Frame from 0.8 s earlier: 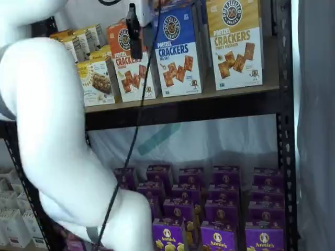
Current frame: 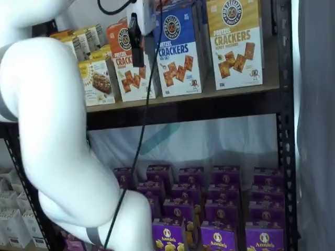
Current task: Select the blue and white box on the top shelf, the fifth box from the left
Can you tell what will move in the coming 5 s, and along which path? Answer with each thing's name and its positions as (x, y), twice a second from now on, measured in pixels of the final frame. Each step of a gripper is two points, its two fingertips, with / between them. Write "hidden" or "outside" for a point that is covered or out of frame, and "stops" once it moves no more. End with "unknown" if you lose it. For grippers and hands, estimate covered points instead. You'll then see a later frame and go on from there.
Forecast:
robot gripper: (139, 66)/(151, 54) (137, 50)/(149, 40) (137, 36)/(149, 27) (142, 27)/(153, 19) (148, 22)/(158, 15) (154, 22)/(163, 14) (158, 22)/(167, 15) (161, 22)/(170, 15) (162, 24)/(172, 16) (164, 29)/(173, 21) (165, 34)/(173, 26)

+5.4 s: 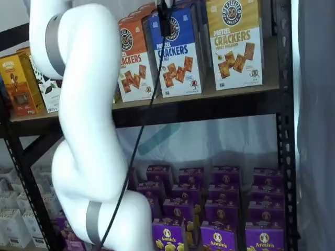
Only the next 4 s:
blue and white pretzel cracker box: (178, 51) (177, 52) (176, 52) (174, 53) (171, 54) (168, 55) (163, 65) (161, 78) (161, 86)
robot gripper: (165, 36)/(174, 28) (164, 36)/(172, 29) (164, 36)/(170, 30) (162, 36)/(168, 30) (158, 36)/(165, 31) (154, 37)/(161, 31) (149, 46)/(156, 40) (146, 61)/(153, 54) (145, 70)/(152, 62)

